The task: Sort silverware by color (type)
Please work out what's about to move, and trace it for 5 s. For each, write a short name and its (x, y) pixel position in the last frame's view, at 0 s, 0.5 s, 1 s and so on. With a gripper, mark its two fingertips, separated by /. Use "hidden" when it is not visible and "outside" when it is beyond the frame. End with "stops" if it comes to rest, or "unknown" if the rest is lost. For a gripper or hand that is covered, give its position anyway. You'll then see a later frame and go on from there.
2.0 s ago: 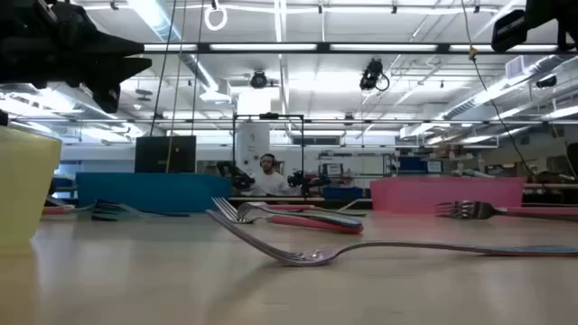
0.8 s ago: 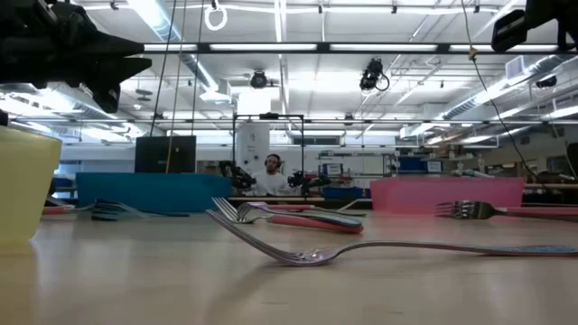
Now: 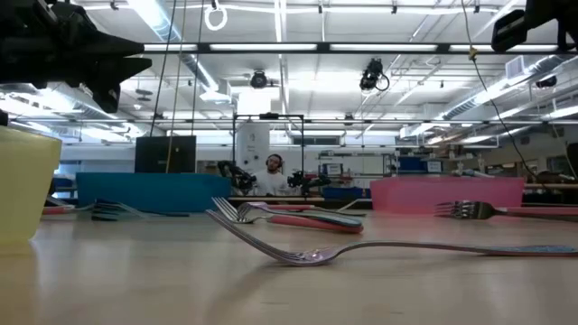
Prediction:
robot's left gripper: (150, 63)/(144, 50) (150, 63)/(144, 51) (150, 63)/(144, 50) (150, 63)/(144, 50) (150, 63)/(144, 50) (150, 63)/(144, 50) (150, 64)/(144, 51) (151, 67)/(144, 57) (151, 63)/(144, 56) (150, 76)/(144, 69) (150, 77)/(144, 70)
robot's right gripper: outside outside outside outside outside outside outside outside outside (466, 7)/(462, 15) (455, 31)/(454, 38)

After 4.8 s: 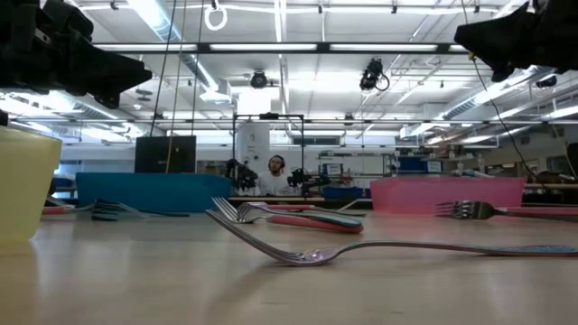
dark metal fork: (513, 213) (513, 213) (513, 213) (513, 213) (513, 213) (513, 213) (506, 206) (471, 171) (435, 136) hidden hidden
robot's right gripper: (455, 33)/(453, 40) (454, 14)/(451, 23) (445, 36)/(445, 45) (497, 143)/(502, 148) (525, 194)/(530, 195) (525, 223)/(530, 222) (520, 221)/(521, 221) (474, 193)/(475, 193) (427, 140)/(427, 140) (439, 174)/(439, 174) (448, 202)/(448, 201)

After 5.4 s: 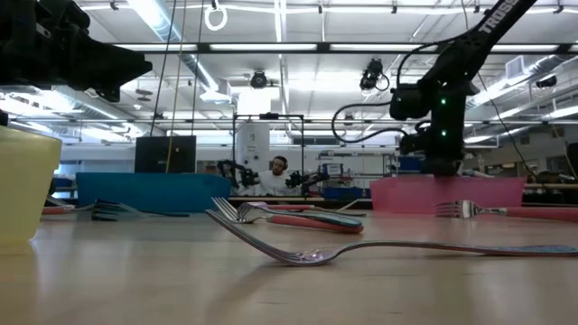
pink-handled knife: (81, 209) (81, 209) (81, 209) (81, 209) (81, 209) (81, 209) (81, 209) (81, 209) (81, 209) (81, 209) (86, 192)
robot's left gripper: (151, 67)/(144, 60) (150, 54)/(144, 46) (148, 36)/(141, 26) (149, 37)/(141, 27) (144, 35)/(130, 20) (129, 101)/(122, 90) (80, 159)/(75, 150) (81, 191)/(80, 188) (86, 209)/(86, 207) (81, 219)/(80, 219) (79, 212)/(79, 212)
robot's right gripper: (440, 194)/(441, 192) (411, 150)/(412, 149) (394, 125)/(396, 126) (389, 116)/(390, 118) stops

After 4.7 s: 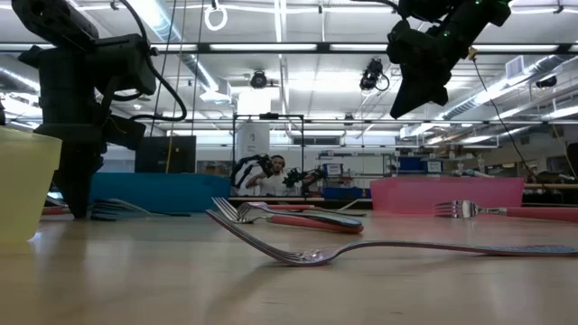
pink-handled knife: (81, 209) (88, 181) (41, 88) hidden hidden hidden hidden hidden hidden hidden hidden
robot's left gripper: (78, 219)/(78, 219) (92, 185)/(92, 185) (53, 86)/(53, 86) outside outside outside outside (175, 98)/(169, 94) (187, 111)/(184, 108) (188, 118)/(186, 118) (194, 124)/(194, 124)
robot's right gripper: (392, 115)/(393, 116) (392, 113)/(393, 115) (393, 114)/(394, 116) (393, 114)/(394, 116) (393, 114)/(394, 116) (393, 114)/(394, 116) (381, 105)/(381, 107) (381, 89)/(381, 92) (336, 82)/(337, 86) (310, 121)/(312, 128) (288, 164)/(291, 170)

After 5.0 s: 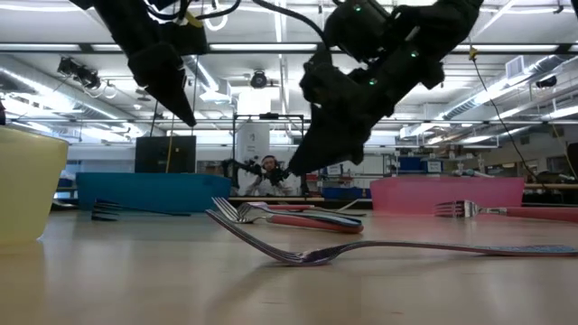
iridescent fork: (299, 215) (299, 215) (299, 215) (299, 215) (297, 214) (308, 209) (323, 167) (350, 94) (328, 75) (303, 67) (294, 56)
robot's left gripper: (194, 124)/(194, 124) (195, 124)/(195, 123) (196, 123)/(196, 123) (196, 123)/(196, 123) (198, 122)/(198, 122) (197, 122)/(197, 122) (201, 120)/(201, 121) (237, 97)/(238, 98) (229, 100)/(232, 102) (223, 103)/(226, 104) (254, 74)/(256, 71)
robot's right gripper: (288, 164)/(291, 170) (265, 191)/(270, 195) (273, 204)/(279, 206) (263, 196)/(269, 200) (258, 218)/(265, 221) (271, 222)/(272, 222) (289, 168)/(289, 168) (332, 84)/(332, 84) (312, 67)/(312, 68) (286, 63)/(286, 63) (276, 40)/(276, 41)

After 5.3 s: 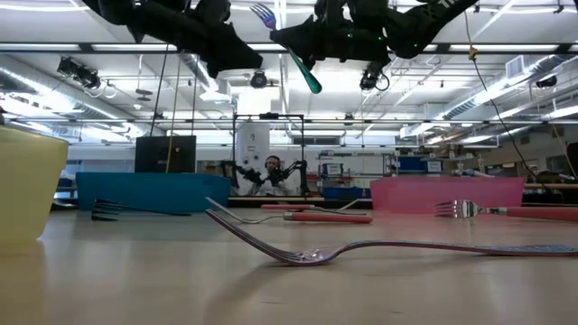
iridescent fork: (288, 49) (289, 51) (291, 56) (288, 57) (285, 58) (257, 81) (207, 122) (168, 155) hidden hidden hidden
robot's left gripper: (262, 63)/(263, 59) (273, 52)/(275, 43) (274, 28)/(274, 17) (273, 21)/(273, 11) (273, 17)/(273, 16) (265, 30)/(265, 29) (213, 92)/(213, 91) (188, 141)/(188, 141) (178, 167)/(178, 167) (182, 168)/(185, 170) (212, 159)/(214, 160)
robot's right gripper: (273, 33)/(273, 34) (274, 35)/(274, 35) (274, 42)/(274, 43) (271, 43)/(271, 43) (271, 42)/(271, 44) (275, 41)/(274, 48) (305, 39)/(303, 48) (323, 36)/(322, 45) (330, 67)/(331, 74) stops

